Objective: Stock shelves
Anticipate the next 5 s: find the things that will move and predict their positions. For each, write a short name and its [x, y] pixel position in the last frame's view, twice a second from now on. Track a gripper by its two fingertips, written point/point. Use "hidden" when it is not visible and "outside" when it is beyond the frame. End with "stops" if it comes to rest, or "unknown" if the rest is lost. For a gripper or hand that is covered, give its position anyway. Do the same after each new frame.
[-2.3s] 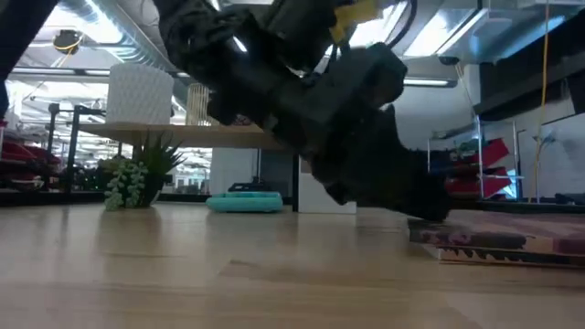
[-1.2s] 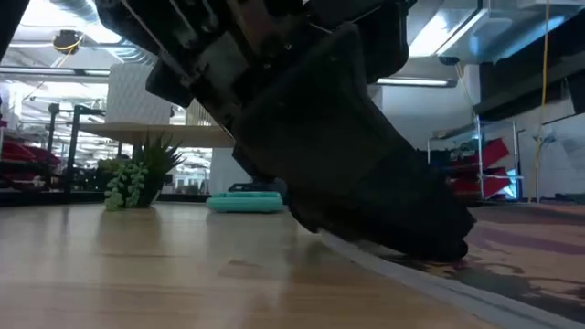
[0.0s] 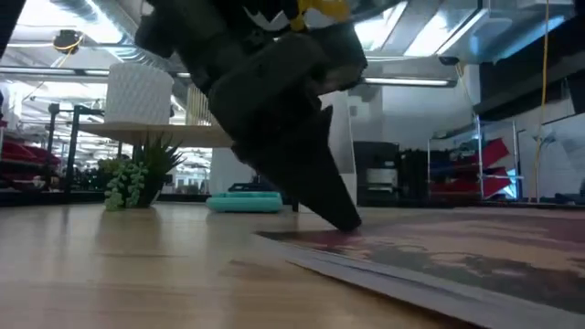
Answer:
purple and peach book: [475, 251] [484, 249] [475, 155] [430, 50] [360, 29] [330, 39] [331, 71] [329, 108] [325, 130] [326, 139] [331, 138]
left gripper: [349, 230]/[358, 224] [367, 235]/[378, 228] [324, 169]/[333, 165] outside outside outside outside outside outside outside outside
right gripper: outside [561, 175]/[583, 247] [556, 160]/[550, 197] outside outside [322, 13]/[329, 13] [323, 44]/[331, 44] [321, 84]/[329, 84] [318, 108]/[325, 107] [316, 111]/[325, 109] [316, 99]/[328, 96]

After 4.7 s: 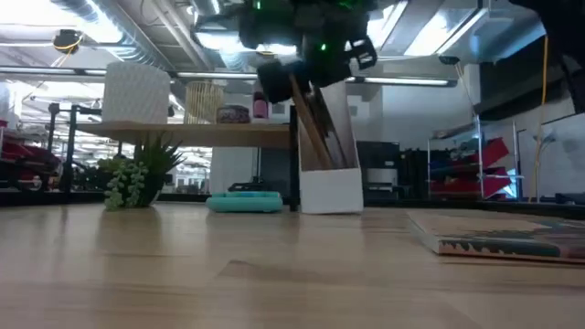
purple and peach book: [327, 139] [334, 137] [361, 137] [367, 136] [379, 143] [403, 168] [432, 203] [438, 195] [445, 188] [451, 180] [432, 131]
white magazine holder: [328, 149] [323, 146] [356, 146] [362, 145] [373, 145] [402, 157] [441, 184] [448, 178] [455, 172] [462, 166] [431, 136]
bundle of thin brown books: [318, 143] [317, 135] [347, 133] [351, 130] [358, 138] [385, 171] [420, 213] [426, 207] [431, 200] [437, 194] [418, 126]
right gripper: [316, 109]/[325, 106] [316, 93]/[329, 90] [331, 86]/[343, 80] [334, 80]/[346, 73] [323, 58]/[349, 48] [306, 38]/[352, 23] outside outside outside [408, 137]/[409, 125] [428, 92]/[434, 86]

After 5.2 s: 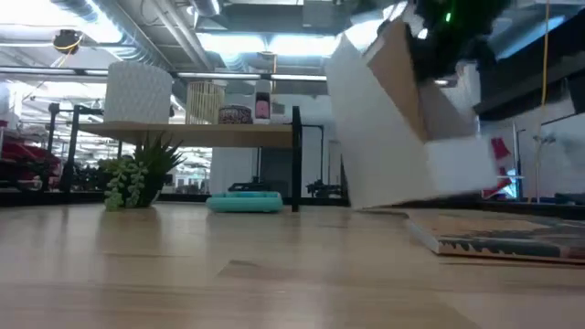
purple and peach book: [418, 123] [368, 149] [352, 149] [336, 148] [323, 148] [321, 148] [321, 148] [321, 148] hidden hidden hidden
orange and green book: [507, 238] [507, 238] [507, 238] [507, 238] [507, 238] [507, 238] [507, 238] [507, 238] [459, 242] [422, 245] [424, 252]
white magazine holder: [409, 128] [364, 146] [353, 147] [342, 148] [333, 148] stops
bundle of thin brown books: [402, 110] [354, 139] [339, 141] [324, 143] [312, 145] [311, 145] [311, 145] [311, 145] hidden hidden hidden
left gripper: outside outside outside outside outside outside outside [288, 44]/[300, 37] [344, 148]/[355, 141] [389, 232]/[399, 224] [367, 237]/[379, 228]
right gripper: [430, 83]/[439, 80] [384, 111]/[393, 111] [371, 108]/[381, 110] [359, 105]/[370, 108] [350, 89]/[366, 93] [356, 22]/[395, 24] [448, 55]/[484, 57] [489, 102]/[521, 101] [479, 110]/[508, 111] [514, 252]/[539, 250] [537, 235]/[562, 230]

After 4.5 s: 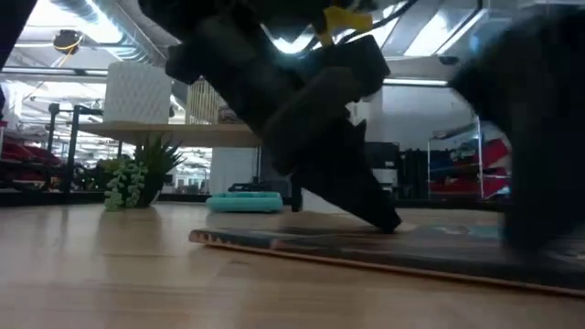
orange and green book: [422, 245] [424, 252] [420, 255] [411, 225] [415, 168] [423, 130] [414, 81] [350, 10] [342, 40] [328, 75] [323, 101]
left gripper: [389, 232]/[399, 224] [367, 237]/[379, 228] [359, 240]/[372, 230] [361, 239]/[374, 230] [352, 240]/[365, 231] outside outside outside outside outside outside
right gripper: [514, 252]/[539, 250] [537, 235]/[562, 230] [518, 205]/[573, 238] [469, 169]/[527, 244] [462, 133]/[460, 175] [451, 72]/[449, 102] [442, 23]/[441, 44] outside outside [314, 60]/[322, 60] [313, 71]/[321, 71]

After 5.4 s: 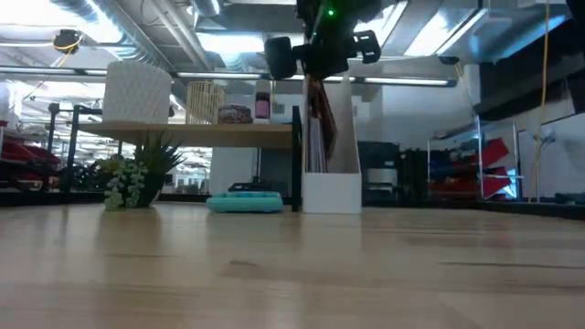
orange and green book: [323, 117] [328, 145] stops
teal calculator: [244, 202] [244, 202] [244, 202] [244, 202] [244, 202] [244, 202] [244, 202] [213, 206] [174, 211] [140, 218] [139, 218]
left gripper: outside outside outside outside [168, 91]/[178, 82] [197, 125]/[210, 122] [233, 168]/[249, 173] [205, 187]/[221, 190] [161, 200]/[175, 198] outside [0, 230]/[2, 224]
right gripper: [312, 86]/[320, 85] [307, 68]/[334, 66] [306, 18]/[340, 20] outside [320, 14]/[349, 27] outside outside outside outside [277, 94]/[309, 110] [241, 164]/[263, 175]

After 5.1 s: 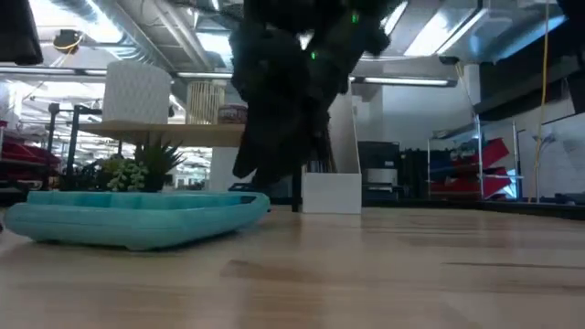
teal calculator: [139, 218] [135, 209] [187, 164] [569, 71] hidden hidden hidden hidden hidden hidden hidden
left gripper: [0, 230]/[2, 224] [4, 232]/[9, 222] [27, 227]/[42, 218] [48, 190]/[58, 181] [45, 190]/[56, 181] [43, 191]/[53, 181] [42, 191]/[52, 181] [45, 192]/[55, 182] [61, 185]/[72, 177] [129, 152]/[145, 145] [197, 120]/[217, 114]
right gripper: [238, 175]/[258, 186] [222, 179]/[239, 217] [228, 131]/[251, 157] [544, 73]/[550, 139] outside outside outside outside outside outside outside

